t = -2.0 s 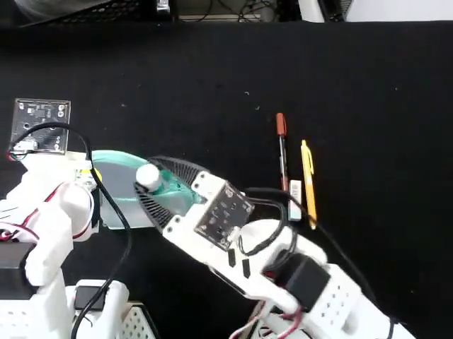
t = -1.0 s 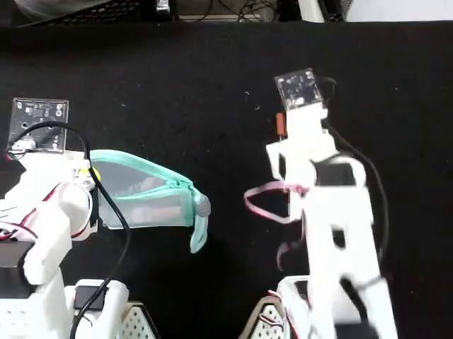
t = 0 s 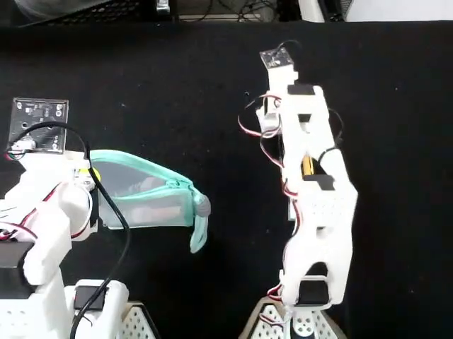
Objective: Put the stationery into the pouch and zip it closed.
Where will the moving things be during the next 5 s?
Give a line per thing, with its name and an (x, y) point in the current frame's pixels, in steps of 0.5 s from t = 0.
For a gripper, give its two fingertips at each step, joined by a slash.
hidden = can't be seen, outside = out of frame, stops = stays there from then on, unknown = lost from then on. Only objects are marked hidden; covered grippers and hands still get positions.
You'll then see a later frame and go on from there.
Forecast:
mint mesh zipper pouch: (136, 189) (136, 189) (136, 189) (136, 189) (136, 189) (136, 189) (136, 189) (132, 187) (124, 183) stops
white glue stick: (157, 213) (157, 213) (157, 213) (157, 213) (157, 213) (157, 213) (157, 213) (154, 210) (147, 206) stops
red-capped pen: (283, 154) (271, 150) (252, 144) (232, 137) (188, 154) (142, 172) (147, 182) (146, 184) (130, 176) hidden hidden
left gripper: (85, 172)/(97, 174) (85, 172)/(97, 174) (85, 172)/(97, 174) (85, 172)/(97, 174) (85, 172)/(97, 174) (85, 172)/(97, 174) (85, 172)/(97, 174) (78, 169)/(90, 170) (66, 160)/(77, 161) (70, 155)/(81, 156) (70, 155)/(81, 156)
right gripper: (270, 121)/(287, 119) (260, 122)/(272, 116) (238, 126)/(253, 114) (215, 130)/(234, 111) (168, 147)/(184, 126) (119, 166)/(132, 143) (156, 170)/(176, 134) (217, 165)/(245, 133) (285, 153)/(316, 147) (291, 160)/(317, 153) (296, 149)/(317, 145)

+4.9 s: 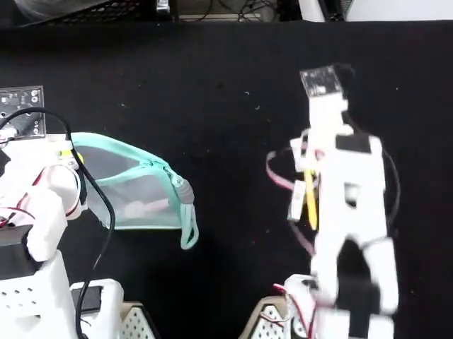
yellow pen: (309, 184) (309, 184) (310, 182) (311, 172) (292, 156) (254, 150) (190, 157) (141, 158) (136, 167) (145, 188) (150, 198)
left gripper: (70, 155)/(81, 156) (70, 155)/(81, 156) (70, 155)/(81, 156) (70, 155)/(81, 156) (70, 155)/(81, 156) (70, 155)/(81, 156) (70, 155)/(81, 156) (81, 155)/(92, 157) stops
right gripper: (296, 149)/(318, 145) (298, 147)/(314, 145) (302, 144)/(313, 142) (300, 135)/(311, 133) (276, 131)/(286, 125) (245, 139)/(256, 129) (192, 156)/(201, 141) (126, 149)/(132, 136) (117, 165)/(129, 145) (168, 150)/(190, 124) (244, 167)/(272, 146)

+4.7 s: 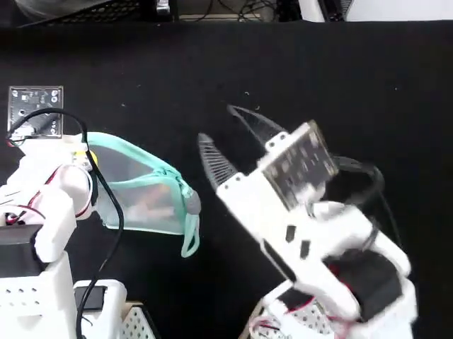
white eraser: hidden hidden (297, 200) (297, 200) (298, 200) (300, 188) (257, 152) (183, 162) (153, 167) (135, 169) (127, 167)
right gripper: (201, 134)/(229, 107) (273, 189)/(301, 173) (292, 189)/(314, 183) (287, 183)/(309, 181) (290, 186)/(307, 185) (292, 176)/(307, 175) (245, 153)/(263, 141) (168, 169)/(183, 144) (143, 175)/(157, 147) (132, 176)/(146, 147) (160, 182)/(176, 146)

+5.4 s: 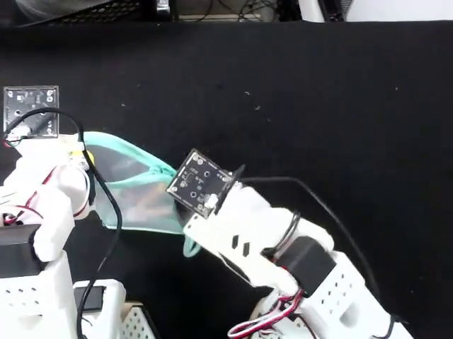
mint mesh zipper pouch: (130, 184) (130, 182) (130, 184) (130, 184) (133, 184) (133, 184) (137, 182) (148, 188) (155, 204) (149, 203) (149, 204)
white glue stick: (150, 213) (150, 210) (150, 212) (150, 213) (152, 211) (153, 211) (159, 209) (167, 206) hidden hidden hidden
red-capped pen: hidden (129, 194) (129, 195) (129, 195) hidden hidden hidden (141, 185) (150, 198) (145, 196) hidden
yellow pen: (150, 198) (150, 196) (150, 199) (150, 199) (152, 199) (152, 199) (156, 198) (163, 197) hidden hidden hidden
white eraser: (127, 167) (126, 165) (126, 168) (126, 168) (135, 169) (137, 169) (141, 166) (145, 160) hidden hidden hidden
left gripper: (81, 155)/(92, 157) (79, 155)/(91, 157) (81, 155)/(93, 157) (81, 155)/(92, 157) (62, 158)/(97, 157) (47, 171)/(95, 164) (51, 186)/(105, 178) (73, 182)/(120, 176) (75, 189)/(126, 182) (88, 225)/(157, 248) (124, 206)/(184, 230)
right gripper: (173, 201)/(190, 169) (168, 192)/(183, 169) (176, 198)/(183, 182) (179, 184)/(183, 172) (172, 159)/(176, 148) (167, 152)/(171, 141) (163, 147)/(167, 136) (160, 160)/(164, 148) (151, 169)/(155, 157) (143, 161)/(147, 149) (143, 162)/(147, 150)

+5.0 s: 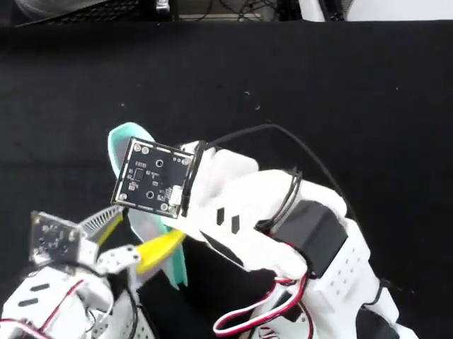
mint mesh zipper pouch: (149, 204) (143, 201) (139, 201) (134, 205) (120, 198) (130, 203) (134, 194) (132, 194) (130, 194) (138, 192) (147, 191)
red-capped pen: hidden hidden (140, 192) (139, 194) hidden hidden hidden hidden hidden hidden (154, 182)
left gripper: (124, 206)/(184, 230) (109, 202)/(171, 223) (97, 195)/(160, 219) (97, 183)/(153, 223) (96, 191)/(111, 194) (105, 198)/(122, 201) (112, 177)/(129, 182) (110, 177)/(128, 179) (108, 176)/(125, 178) (120, 179)/(136, 182) (133, 181)/(148, 185)
right gripper: (143, 162)/(147, 150) (145, 169)/(149, 157) (144, 175)/(149, 163) (137, 185)/(142, 172) (121, 194)/(127, 177) (133, 226)/(163, 168) (124, 222)/(144, 184) (118, 218)/(132, 182) (117, 213)/(132, 174) (132, 209)/(147, 170) (146, 204)/(162, 166)

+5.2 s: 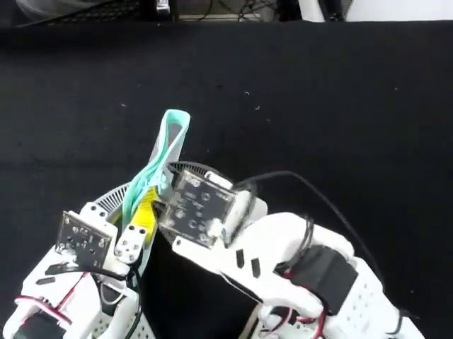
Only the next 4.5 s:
mint mesh zipper pouch: (151, 191) (151, 191) (152, 191) (153, 190) (156, 186) (159, 182) (161, 181) (163, 186) (160, 191) (157, 190)
left gripper: (138, 182)/(153, 186) (138, 182)/(153, 186) (139, 182)/(154, 186) (140, 182)/(155, 186) (143, 181)/(156, 184) (145, 177)/(157, 181) (146, 170)/(162, 177) (146, 165)/(173, 179) (147, 165)/(169, 181) (143, 170)/(160, 177)
right gripper: (152, 203)/(168, 165) (152, 196)/(163, 172) (164, 184)/(171, 173) (167, 162)/(175, 148) (172, 145)/(179, 132) (174, 137)/(180, 126) (173, 143)/(178, 134) (172, 157)/(177, 148) (166, 170)/(171, 159) (169, 179)/(181, 156)

